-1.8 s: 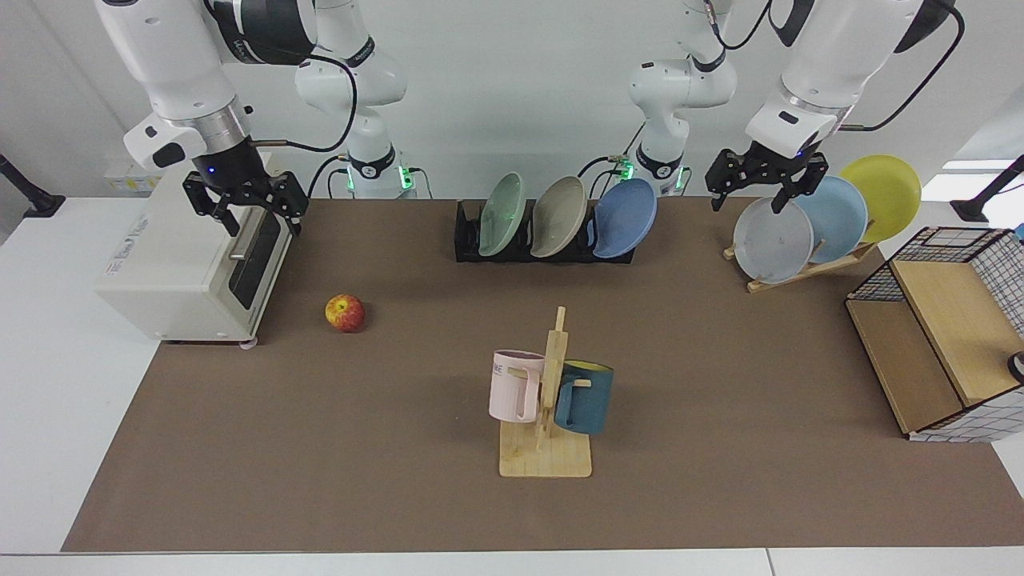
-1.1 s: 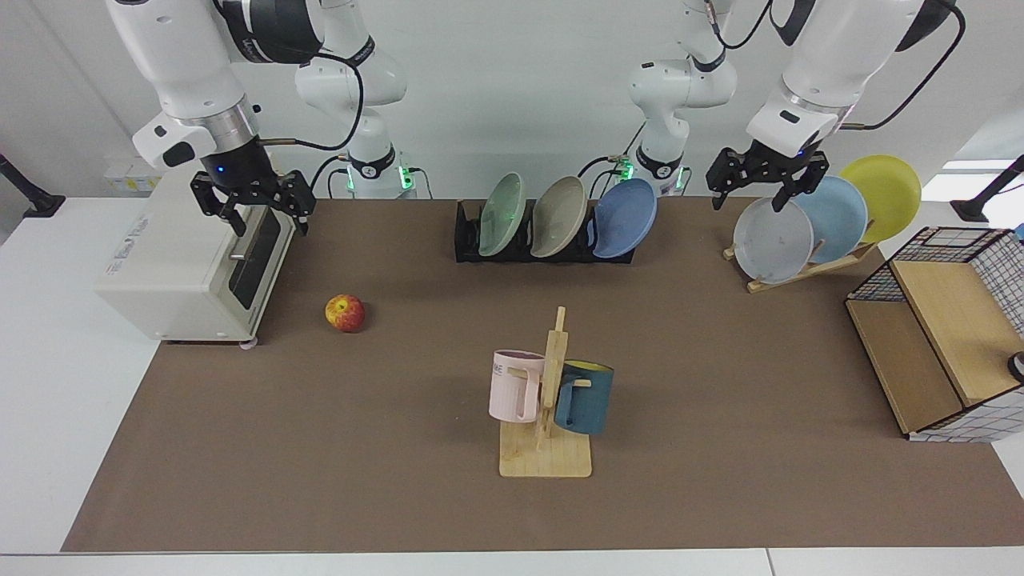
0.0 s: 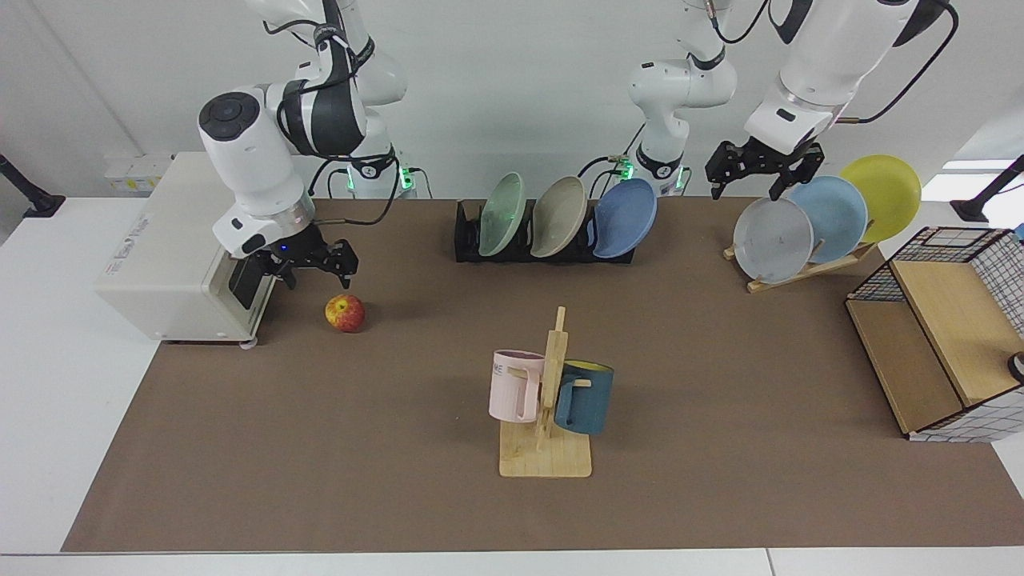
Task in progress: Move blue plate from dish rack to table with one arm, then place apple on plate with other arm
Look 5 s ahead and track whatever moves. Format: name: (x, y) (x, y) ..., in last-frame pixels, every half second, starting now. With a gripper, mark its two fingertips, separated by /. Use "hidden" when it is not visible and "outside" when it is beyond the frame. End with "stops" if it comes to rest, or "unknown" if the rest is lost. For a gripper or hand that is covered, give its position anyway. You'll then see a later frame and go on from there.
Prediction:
blue plate: (622, 218) (622, 218) (622, 218) (620, 218) (618, 213) (628, 210) (659, 226) (666, 258) (643, 296) (604, 318) (568, 318)
red-yellow apple: (344, 312) (344, 312) (344, 312) (345, 314) (346, 315) (344, 315) (338, 310) (329, 298) (331, 293) (341, 290) (353, 289)
left gripper: (291, 288)/(347, 288) (302, 310)/(355, 308) (312, 316)/(362, 314) (320, 320)/(366, 318) (323, 322)/(368, 320) (323, 320)/(366, 320) (318, 314)/(360, 314) (308, 302)/(353, 302) (310, 298)/(356, 298) (319, 296)/(367, 295) (331, 296)/(378, 294)
right gripper: (714, 198)/(773, 200) (681, 205)/(732, 208) (644, 210)/(690, 219) (628, 204)/(658, 212) (626, 196)/(639, 201) (640, 190)/(648, 193) (674, 204)/(682, 206) (682, 237)/(689, 241) (658, 276)/(665, 282) (620, 299)/(626, 306) (584, 301)/(590, 307)

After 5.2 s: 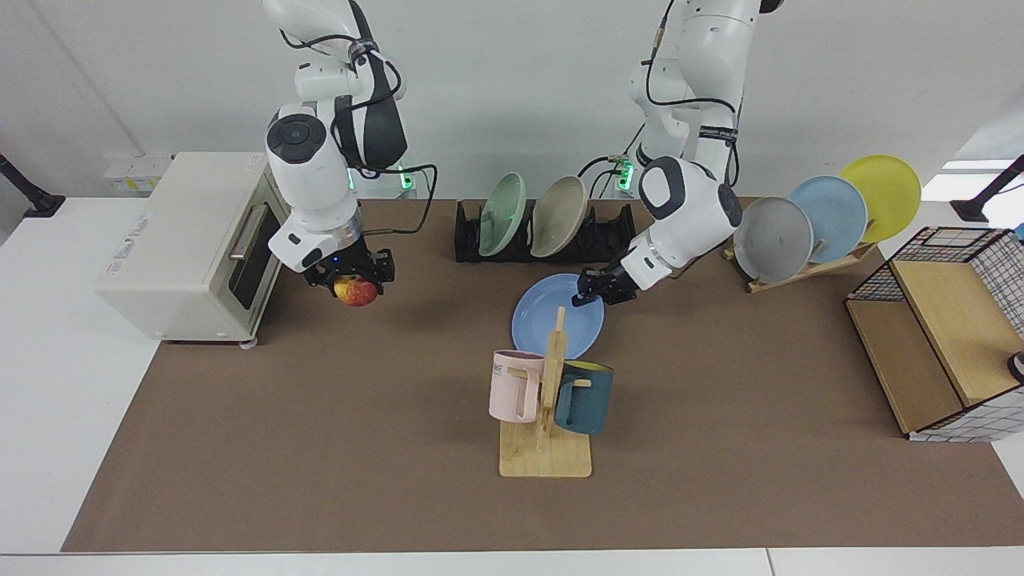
red-yellow apple: (357, 288) (365, 287) (380, 284) (403, 277) (443, 272) (494, 277) (532, 288) (542, 303) stops
left gripper: (334, 296)/(381, 294) (343, 295)/(389, 293) (358, 290)/(404, 290) (381, 285)/(427, 285) (420, 279)/(464, 280) (472, 283)/(514, 285) (512, 293)/(551, 296) (522, 306)/(562, 309) (516, 312)/(561, 315) (498, 310)/(549, 314) (445, 316)/(499, 315)
right gripper: (573, 299)/(579, 306) (573, 299)/(596, 310) (606, 286)/(640, 292) (677, 251)/(729, 256) (707, 227)/(765, 229) (722, 222)/(782, 224) (731, 221)/(790, 224) (732, 220)/(792, 221) (736, 216)/(795, 218) stops

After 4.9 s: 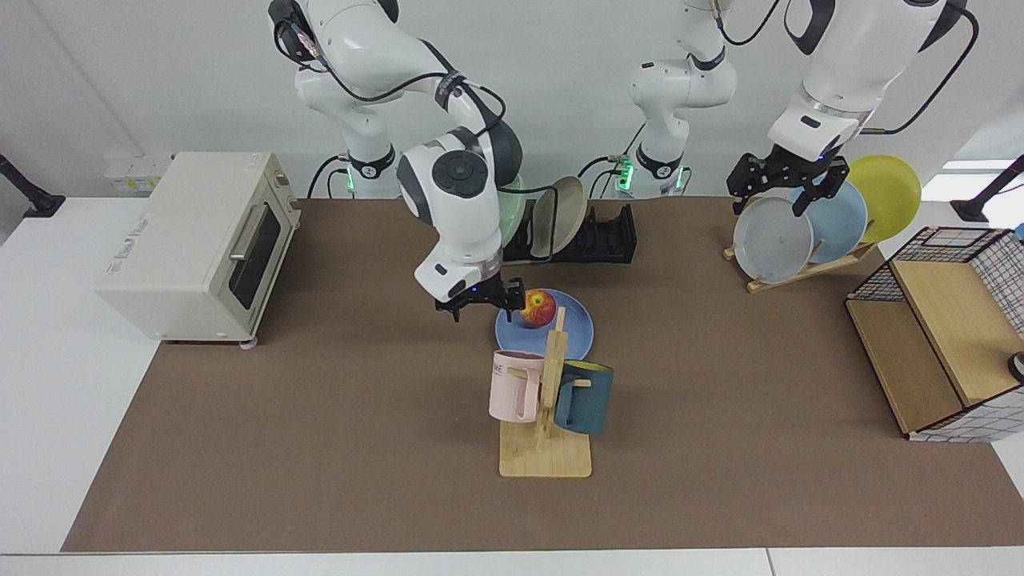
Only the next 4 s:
left gripper: (456, 320)/(510, 320) (411, 304)/(464, 300) (334, 293)/(390, 287) (268, 266)/(330, 261) (255, 241)/(319, 238) (255, 244)/(320, 243) (258, 246)/(322, 246) (253, 246)/(318, 246) (250, 245)/(314, 245)

